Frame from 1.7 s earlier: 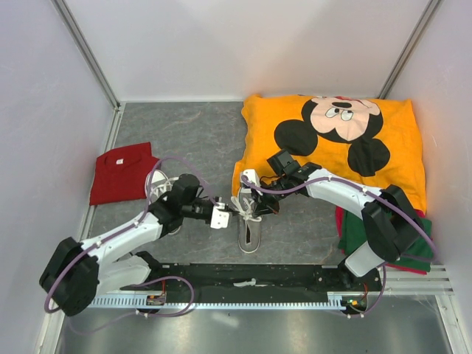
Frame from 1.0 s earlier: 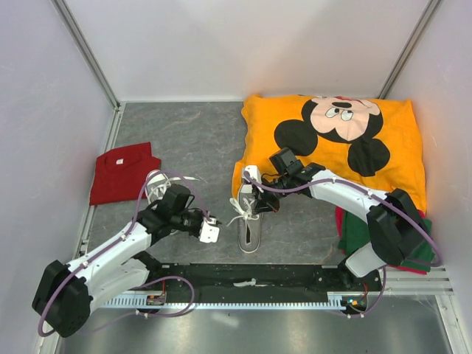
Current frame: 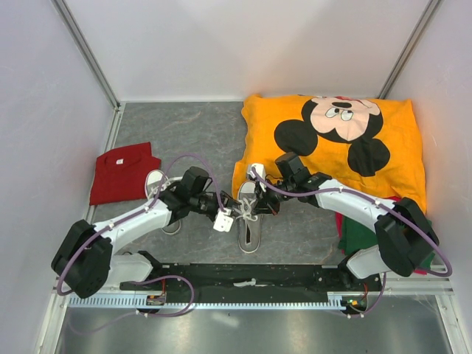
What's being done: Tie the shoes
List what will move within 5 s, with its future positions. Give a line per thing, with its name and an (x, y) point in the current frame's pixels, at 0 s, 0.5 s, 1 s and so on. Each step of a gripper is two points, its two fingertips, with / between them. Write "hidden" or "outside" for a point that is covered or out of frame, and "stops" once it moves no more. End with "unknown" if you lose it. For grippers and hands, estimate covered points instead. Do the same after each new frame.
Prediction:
robot's left gripper: (241, 205)/(237, 215) (244, 199)/(240, 211) (244, 207)/(241, 213) (240, 216)/(240, 216) (239, 218)/(239, 218) (237, 211)/(233, 218) (231, 211)/(227, 225) (232, 215)/(230, 225) (234, 215)/(233, 221) (235, 217)/(235, 217) (229, 225)/(229, 225)
robot's right gripper: (252, 213)/(252, 213) (252, 213)/(252, 213) (252, 212)/(252, 212) (258, 211)/(258, 211) (262, 203)/(262, 203) (262, 205)/(262, 205) (261, 219)/(263, 217) (255, 213)/(260, 201) (252, 213)/(253, 203) (251, 212)/(251, 212) (253, 210)/(253, 210)

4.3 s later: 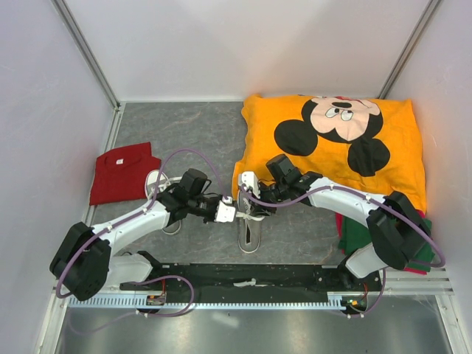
robot's left gripper: (235, 215)/(234, 219) (232, 220)/(232, 220) (227, 228)/(227, 228) (227, 229)/(227, 229) (227, 228)/(227, 228) (227, 232)/(227, 232) (227, 230)/(224, 237) (233, 197)/(232, 209) (242, 210)/(241, 216) (242, 213)/(241, 218) (240, 218)/(240, 218)

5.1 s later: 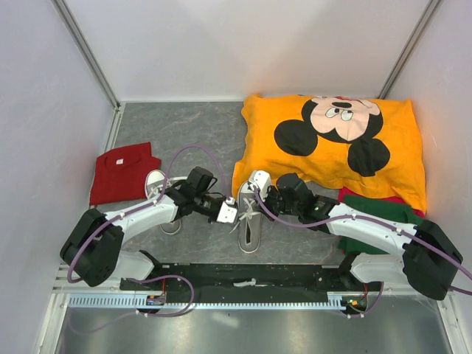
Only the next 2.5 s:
robot's left gripper: (240, 220)/(240, 220) (238, 223)/(238, 223) (239, 221)/(239, 221) (240, 217)/(237, 224) (232, 173)/(236, 196) (188, 171)/(206, 178)
robot's right gripper: (254, 207)/(254, 207) (259, 206)/(259, 206) (262, 205)/(262, 205) (263, 201)/(264, 200) (262, 178)/(278, 162) (287, 191)/(307, 184)

